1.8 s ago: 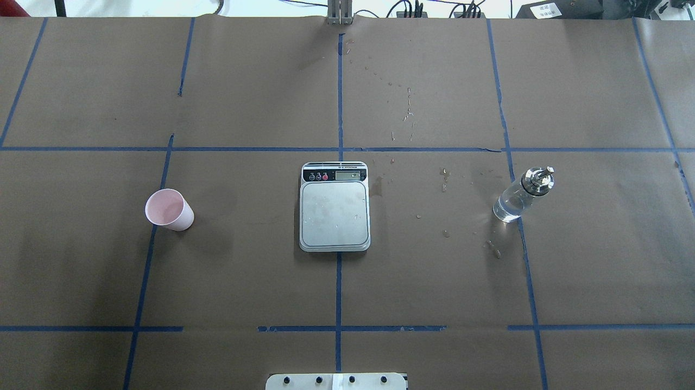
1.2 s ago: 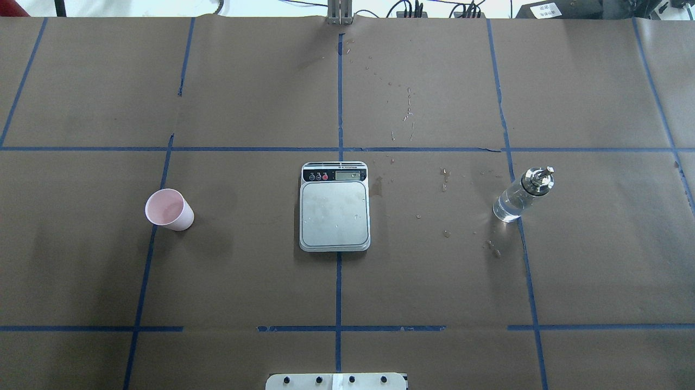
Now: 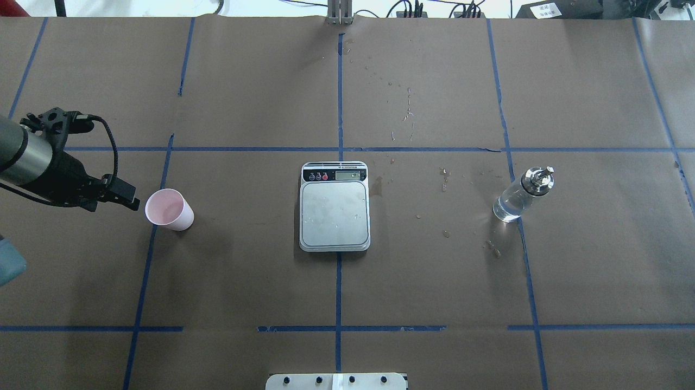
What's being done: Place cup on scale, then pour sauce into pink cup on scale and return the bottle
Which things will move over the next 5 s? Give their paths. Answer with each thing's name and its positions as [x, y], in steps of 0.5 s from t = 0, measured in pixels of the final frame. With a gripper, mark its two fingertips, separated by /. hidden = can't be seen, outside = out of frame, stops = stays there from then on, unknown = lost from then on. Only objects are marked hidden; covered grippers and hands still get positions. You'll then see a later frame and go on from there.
pink cup: [169, 210] [169, 210] [170, 210] [176, 208] [234, 196] [302, 189] [332, 200] stops
robot's left gripper: [95, 208]/[135, 207] [116, 209]/[156, 209] [133, 216]/[165, 217] [153, 216]/[157, 216] [217, 187]/[218, 187] [288, 200]/[289, 200] [313, 208]/[314, 207] [313, 207]/[320, 206] [300, 195]/[322, 190] [259, 175]/[281, 169] [242, 161]/[264, 154]
robot's right gripper: outside outside outside outside outside [691, 154]/outside [688, 163]/outside [686, 162]/outside [663, 165]/[691, 163] [612, 180]/[642, 181] [552, 208]/[588, 207]

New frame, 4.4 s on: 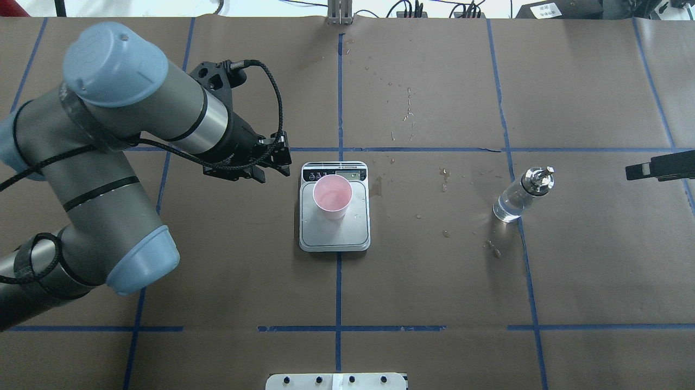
robot's left gripper: [264, 179]/[286, 173] [244, 163]/[266, 156] [230, 154]/[252, 146] [190, 136]/[217, 130] [152, 126]/[181, 123] [139, 125]/[169, 123] stops
robot's right gripper: [624, 176]/[653, 177] [560, 204]/[595, 203] [521, 230]/[561, 225] [516, 234]/[558, 230] [509, 234]/[551, 230] [503, 227]/[545, 225] [499, 206]/[541, 205] [498, 200]/[539, 200] [502, 195]/[543, 195] [498, 191]/[538, 192] [493, 183]/[522, 181]

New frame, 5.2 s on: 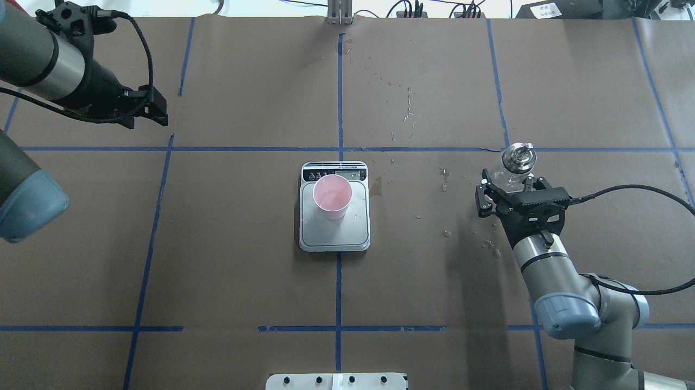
clear glass bottle with metal spout: [507, 175] [470, 161] [430, 149] [414, 147] [409, 154] [409, 158] [409, 157] [409, 155] [408, 155] [409, 158] [412, 167]
robot's left gripper: [134, 125]/[166, 123] [129, 127]/[161, 125] [124, 129]/[157, 126] [115, 132]/[150, 129] stops
robot's right gripper: [484, 171]/[514, 166] [454, 163]/[484, 155] [418, 152]/[446, 141] [410, 145]/[434, 129] [412, 152]/[429, 136] [415, 153]/[424, 137] [418, 149]/[421, 134] [420, 146]/[417, 133] [421, 146]/[415, 132] [420, 147]/[416, 134] [419, 158]/[429, 145]

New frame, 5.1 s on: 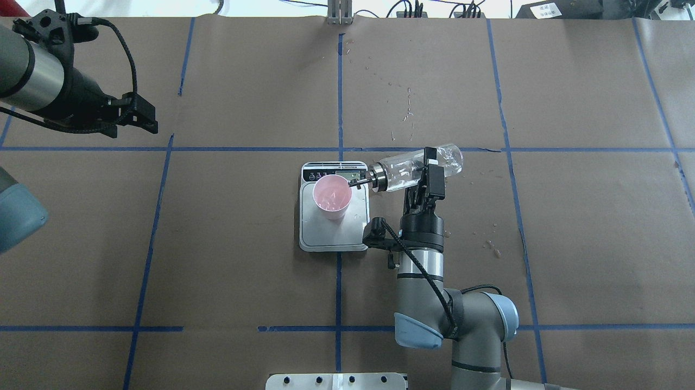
clear glass bottle with metal spout: [413, 169] [436, 175] [470, 184] [504, 192] [520, 196] stops
robot's right gripper: [417, 160]/[429, 147] [400, 163]/[426, 153] [422, 172]/[453, 166] [479, 186]/[509, 184] [499, 189]/[528, 189] [502, 189]/[531, 190] [503, 191]/[532, 192] [502, 193]/[531, 193] [501, 194]/[530, 195] [494, 198]/[534, 199] [492, 209]/[532, 209]

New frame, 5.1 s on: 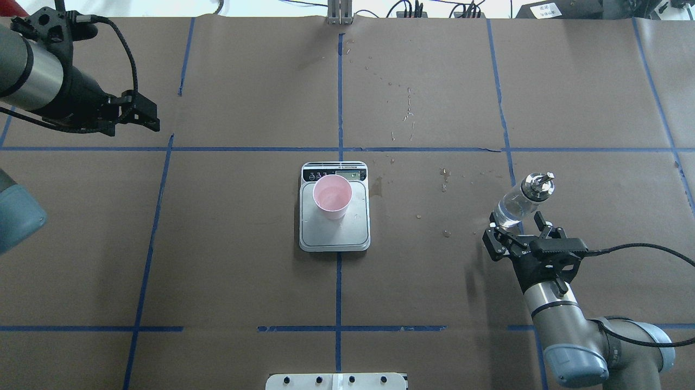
robot's left gripper: [116, 132]/[157, 128] [114, 131]/[156, 128] [112, 133]/[154, 129] [83, 135]/[131, 138] [30, 127]/[77, 137] outside/[5, 130] outside outside outside outside outside
robot's right gripper: [492, 213]/[533, 213] [509, 237]/[550, 234] [575, 239]/[614, 235] [589, 224]/[629, 219] [596, 185]/[636, 177] [637, 157]/[672, 152] [681, 164]/outside outside outside stops

